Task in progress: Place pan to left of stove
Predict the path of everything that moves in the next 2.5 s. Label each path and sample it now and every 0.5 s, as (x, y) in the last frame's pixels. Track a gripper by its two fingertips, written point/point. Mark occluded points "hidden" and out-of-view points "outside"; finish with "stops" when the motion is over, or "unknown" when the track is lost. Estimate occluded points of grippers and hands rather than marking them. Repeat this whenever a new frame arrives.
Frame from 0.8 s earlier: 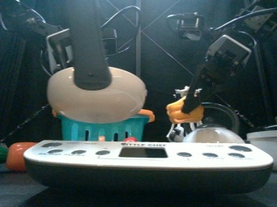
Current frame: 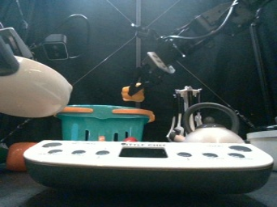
beige pan with gray handle: (22, 83) (9, 93) (4, 101) hidden (10, 153) (16, 156)
yellow toy pepper: (133, 93) (126, 112) (126, 137) stops
left gripper: (14, 94)/(20, 93) (0, 104)/(4, 102) outside outside (11, 150)/(18, 148) (16, 155)/(33, 150)
right gripper: (130, 96)/(132, 87) (121, 114)/(127, 108) (117, 114)/(130, 111) (117, 113)/(130, 110) (119, 115)/(132, 112) (123, 108)/(136, 107)

